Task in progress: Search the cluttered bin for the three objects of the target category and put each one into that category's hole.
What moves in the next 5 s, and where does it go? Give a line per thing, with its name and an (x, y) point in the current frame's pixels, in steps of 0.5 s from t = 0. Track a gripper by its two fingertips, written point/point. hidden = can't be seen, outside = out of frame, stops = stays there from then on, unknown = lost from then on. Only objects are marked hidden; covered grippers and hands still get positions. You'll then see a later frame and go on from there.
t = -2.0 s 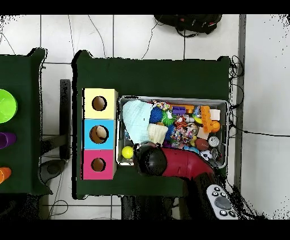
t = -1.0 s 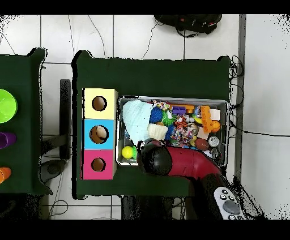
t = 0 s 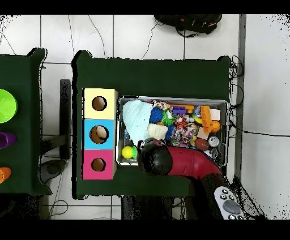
gripper: (148, 142)/(157, 141) (151, 129)/(161, 128) (156, 117)/(166, 117) (179, 122)/(188, 123) (193, 143)/(202, 143) (173, 151)/(181, 149) (171, 159)/(179, 157) (178, 165)/(187, 163) (170, 156)/(179, 155) (163, 148)/(172, 145) (169, 139)/(178, 137)

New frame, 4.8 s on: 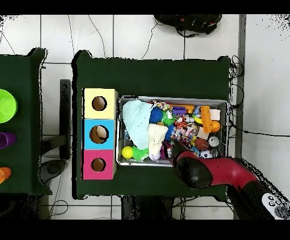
multicolored knotted rope toy: (183, 135) (183, 135) (182, 136) (181, 138) (182, 141) stops
gripper: (167, 141)/(176, 139) (174, 138)/(183, 136) (183, 130)/(192, 129) (187, 131)/(195, 130) (186, 141)/(194, 139) (183, 151)/(191, 148) (181, 151)/(189, 147) (177, 149)/(185, 146) (164, 151)/(171, 146) (161, 154)/(167, 149) (172, 156)/(180, 151)

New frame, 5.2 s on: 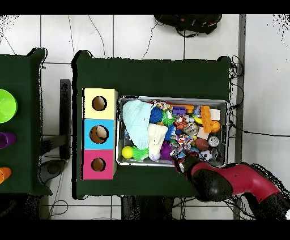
gripper: (176, 154)/(184, 150) (174, 153)/(182, 148) (169, 154)/(177, 148) (168, 154)/(176, 149) (170, 153)/(177, 148) (176, 150)/(183, 145) (174, 149)/(181, 145) (169, 149)/(176, 144) (169, 147)/(176, 142) (173, 145)/(173, 144) (172, 144)/(173, 144)

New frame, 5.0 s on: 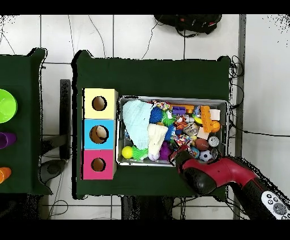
gripper: (172, 145)/(173, 144) (176, 144)/(176, 144) (181, 143)/(181, 143) (170, 136)/(170, 136) (167, 140)/(175, 135) (176, 142)/(184, 138) (186, 139)/(195, 134) (177, 134)/(184, 127) (167, 134)/(173, 127) (169, 137)/(175, 130) (174, 140)/(180, 134)

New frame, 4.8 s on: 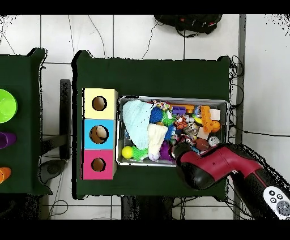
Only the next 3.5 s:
multicolored knotted rope toy: (184, 142) (183, 142) (182, 143) (183, 149) (175, 157) (171, 161) stops
gripper: (173, 140)/(179, 133) (176, 144)/(182, 138) (174, 150)/(180, 144) (174, 162)/(180, 156) (173, 172)/(178, 165) (172, 174)/(178, 167) (172, 173)/(178, 167) (164, 170)/(170, 163)

